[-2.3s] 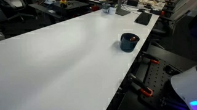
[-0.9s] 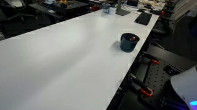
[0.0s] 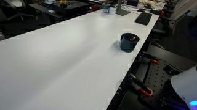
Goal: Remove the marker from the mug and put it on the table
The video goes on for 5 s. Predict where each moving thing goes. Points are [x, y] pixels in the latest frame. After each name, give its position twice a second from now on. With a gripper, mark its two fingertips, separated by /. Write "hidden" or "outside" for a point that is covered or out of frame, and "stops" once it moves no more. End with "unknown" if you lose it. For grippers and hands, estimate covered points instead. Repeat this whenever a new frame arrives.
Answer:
gripper: outside outside [152, 6]/[144, 9] [152, 7]/[144, 10] [153, 11]/[144, 13] [155, 13]/[145, 14] [155, 14]/[145, 15] [150, 16]/[139, 17] [147, 23]/[136, 25] [147, 26]/[136, 28] [150, 33]/[139, 36]

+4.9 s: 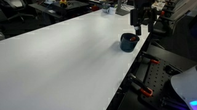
gripper: [149, 32]/[138, 35] [150, 34]/[139, 37] [149, 33]/[138, 36] [149, 33]/[137, 36] [149, 33]/[137, 36] [146, 35]/[134, 38] [145, 36]/[134, 39] [143, 37]/[132, 40] [141, 37]/[130, 40] stops

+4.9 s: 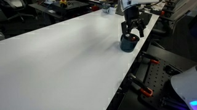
gripper: [141, 38]/[131, 41] [142, 40]/[132, 43] [142, 41]/[133, 44] [141, 42]/[134, 44] [142, 41]/[133, 44] [143, 40]/[132, 43] [142, 39]/[132, 42] [140, 41]/[135, 43] [139, 42]/[136, 43] [140, 39]/[138, 40] [151, 27]/[148, 28]

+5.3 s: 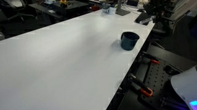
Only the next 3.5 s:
white marker with red-brown cap: [148, 20] [142, 19] [134, 18] [122, 26] [120, 34] [122, 39] [123, 44] [125, 53]
gripper: [158, 22]/[155, 23] [158, 20]/[155, 21] [145, 19]/[143, 19] [131, 26]/[130, 26] [129, 34]/[128, 35] [131, 38]/[130, 39] [132, 44]/[131, 45] [133, 44]/[130, 46]

